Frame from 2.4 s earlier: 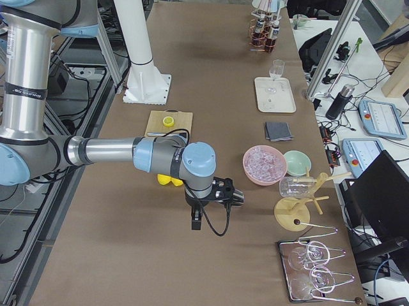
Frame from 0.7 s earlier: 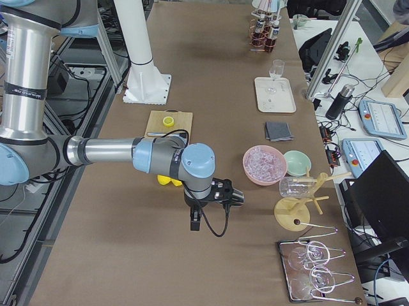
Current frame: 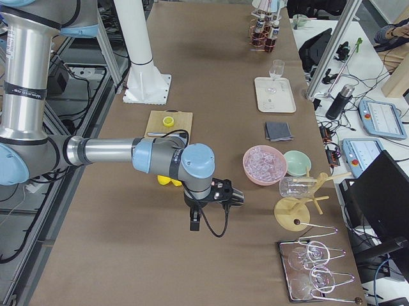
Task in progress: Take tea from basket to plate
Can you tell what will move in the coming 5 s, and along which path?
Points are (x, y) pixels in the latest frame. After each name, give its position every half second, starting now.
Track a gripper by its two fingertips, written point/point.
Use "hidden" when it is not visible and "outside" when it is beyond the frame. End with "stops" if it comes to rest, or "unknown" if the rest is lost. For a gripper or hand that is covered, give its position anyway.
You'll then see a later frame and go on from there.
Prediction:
tea bottle with white cap: (272, 37) (272, 37) (272, 37) (272, 37) (272, 37) (272, 37) (272, 37) (272, 37) (271, 36) (271, 31) (270, 27)
copper wire basket: (262, 34) (262, 34) (262, 34) (262, 34) (262, 34) (262, 34) (262, 34) (262, 34) (262, 32) (261, 28) (261, 24)
robot's left gripper: outside outside outside outside outside outside outside outside (270, 1)/(260, 2) (268, 0)/(265, 1) outside

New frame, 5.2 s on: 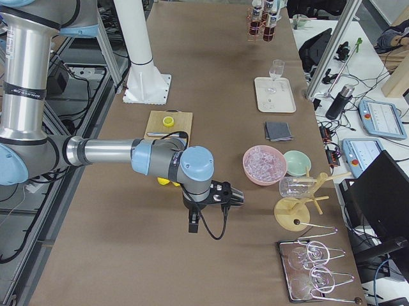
tea bottle with white cap: (270, 26) (256, 34) (242, 43) (229, 51) (228, 59) (228, 67) (228, 75) (228, 80) stops
copper wire basket: (261, 23) (246, 30) (232, 37) (219, 44) (218, 53) (218, 63) (217, 71) (218, 76) (218, 79) stops
robot's left gripper: outside outside outside (233, 10)/(230, 10) (228, 17)/(224, 17) (224, 30)/(220, 30) (221, 38)/(217, 38) (222, 40)/(218, 40) (222, 45)/(219, 44) stops
robot's right gripper: (196, 203)/(194, 227) (196, 203)/(194, 228) (205, 189)/(201, 212) (223, 161)/(218, 181) (235, 132)/(230, 149) (233, 100)/(228, 114) (230, 88)/(224, 100) (234, 75)/(227, 87) (235, 67)/(228, 78) (237, 64)/(230, 75) (232, 64)/(226, 74)

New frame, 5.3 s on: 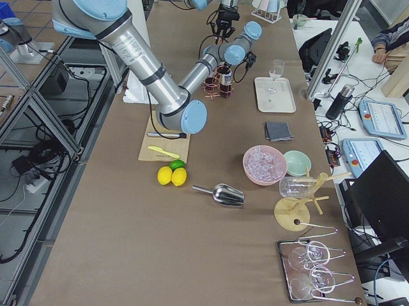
tea bottle with white cap: (226, 82) (226, 80) (228, 77) (239, 73) (250, 69) (261, 74) (271, 82) (277, 87) stops
copper wire basket: (218, 80) (218, 80) (218, 80) (219, 79) (219, 79) (218, 70) (217, 60) (221, 49) (231, 39) (241, 28) (247, 23)
robot's left gripper: (222, 46)/(218, 46) (222, 46)/(218, 46) (222, 46)/(218, 46) (222, 46)/(218, 46) (222, 44)/(218, 44) (226, 37)/(222, 36) (224, 25)/(220, 25) (226, 15)/(223, 15) (232, 1)/(229, 1) outside outside
robot's right gripper: (228, 63)/(222, 73) (224, 66)/(221, 72) (225, 66)/(223, 70) (237, 55)/(235, 59) (248, 49)/(245, 54) (259, 61)/(257, 65) (271, 68)/(270, 73) (277, 75)/(277, 80) (275, 75)/(275, 80) stops

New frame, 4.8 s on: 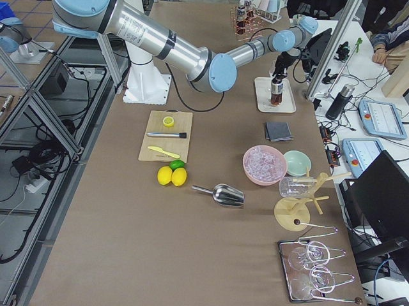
copper wire basket: (246, 22) (249, 25) (251, 27) (254, 29) (255, 31) (256, 32) stops
robot's left gripper: outside outside outside outside outside outside outside/(264, 0) outside/(258, 1) outside outside outside
robot's right gripper: (273, 77)/(274, 81) (273, 77)/(273, 82) (272, 76)/(274, 82) (273, 74)/(275, 81) (273, 74)/(275, 84) (254, 97)/(257, 112) (209, 149)/(212, 169) (175, 188)/(175, 212) (142, 214)/(141, 242) (143, 244)/(141, 274) (157, 245)/(153, 274)

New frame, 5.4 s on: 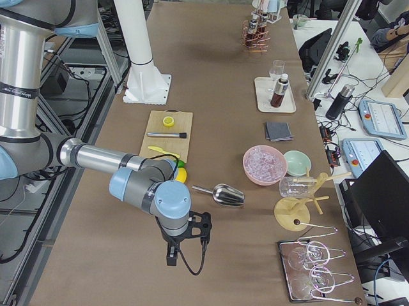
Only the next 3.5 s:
robot's right gripper: (175, 232)/(172, 259) (190, 213)/(188, 238) (191, 210)/(190, 234) (192, 206)/(188, 230) stops

